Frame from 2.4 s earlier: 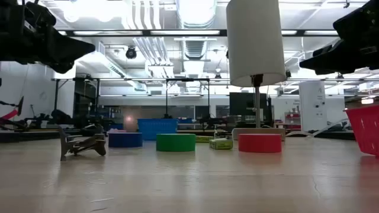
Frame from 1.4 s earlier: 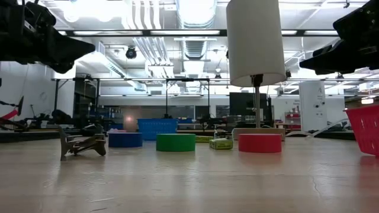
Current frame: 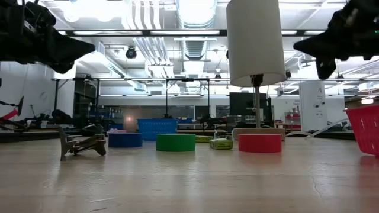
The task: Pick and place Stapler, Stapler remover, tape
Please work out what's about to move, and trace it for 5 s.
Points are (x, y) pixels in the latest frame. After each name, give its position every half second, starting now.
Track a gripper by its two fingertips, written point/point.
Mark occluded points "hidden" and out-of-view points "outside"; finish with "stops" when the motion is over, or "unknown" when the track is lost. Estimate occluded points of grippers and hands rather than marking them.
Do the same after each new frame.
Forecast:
red tape roll: (260, 143) (260, 143) (260, 143) (260, 143) (260, 143) (262, 142) (271, 132) (301, 81) (370, 49) hidden hidden
robot's right gripper: (292, 47)/(292, 47) (277, 62)/(277, 63) (245, 53)/(245, 53) (255, 102)/(258, 106) (257, 127)/(260, 125) (259, 145)/(262, 143) (262, 137)/(263, 137) (297, 84)/(297, 86) outside outside outside

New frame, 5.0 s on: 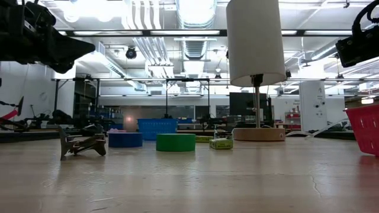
green tape roll: (176, 143) (176, 143) (176, 143) (176, 143) (176, 143) (176, 143) (176, 143) (189, 138) (243, 119) (320, 90) (367, 72)
robot's right gripper: outside outside outside (297, 48)/(295, 55) (209, 57)/(210, 63) (176, 100)/(179, 100) (171, 150)/(173, 143) (179, 149)/(179, 148) (218, 109)/(218, 109) (302, 62)/(301, 65) outside

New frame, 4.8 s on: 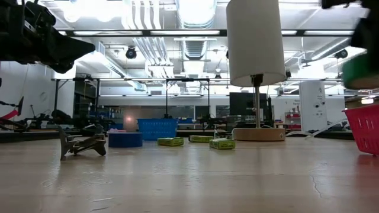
robot's right gripper: (377, 72)/(374, 75) outside outside outside outside outside (331, 60)/(330, 63) (304, 57)/(304, 62) (270, 66)/(274, 70) (246, 68)/(250, 71) (210, 53)/(213, 57)

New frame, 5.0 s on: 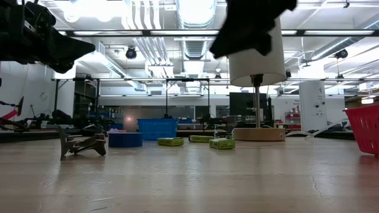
blue tape roll: (126, 140) (126, 140) (126, 140) (126, 140) (140, 135) (193, 105) (298, 50) hidden hidden hidden hidden
small green staple box: (171, 141) (171, 141) (171, 141) (171, 141) (174, 141) (186, 141) stops
robot's right gripper: (210, 53)/(213, 57) (172, 62)/(176, 66) (132, 94)/(136, 94) (124, 133)/(126, 131) (131, 143)/(131, 143) (187, 110)/(187, 111) (298, 36)/(297, 39) outside outside outside outside

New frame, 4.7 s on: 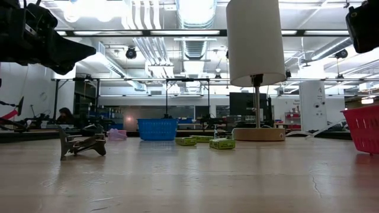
robot's left gripper: (94, 58)/(93, 58) (94, 58)/(93, 57) (94, 58)/(93, 57) (95, 32)/(94, 31) (93, 23)/(93, 21) (109, 32)/(109, 32) (114, 31)/(118, 29) (115, 60)/(125, 57) (114, 96)/(124, 96) (120, 117)/(130, 118) (117, 130)/(127, 132)
robot's right gripper: outside outside (345, 3)/(333, 29) outside/(290, 2) (279, 5)/(277, 19) (252, 12)/(255, 22) (255, 12)/(256, 24) (256, 12)/(257, 25) (257, 15)/(258, 27) (257, 15)/(258, 27) (258, 18)/(259, 29)

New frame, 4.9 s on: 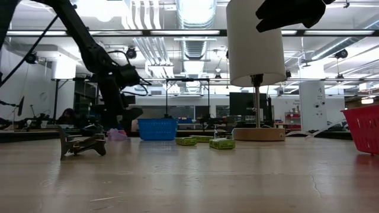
pink tape roll: (118, 134) (118, 133) (135, 76) (151, 18) hidden hidden hidden hidden hidden (329, 14) hidden
robot's left gripper: (117, 128)/(127, 131) (121, 128)/(123, 128) (138, 96)/(139, 95) (158, 12)/(156, 8) outside outside outside outside outside stops
robot's right gripper: (258, 18)/(259, 29) (259, 19)/(259, 30) (259, 21)/(260, 32) (254, 13)/(255, 25) outside outside outside outside outside (373, 48)/(372, 51) outside

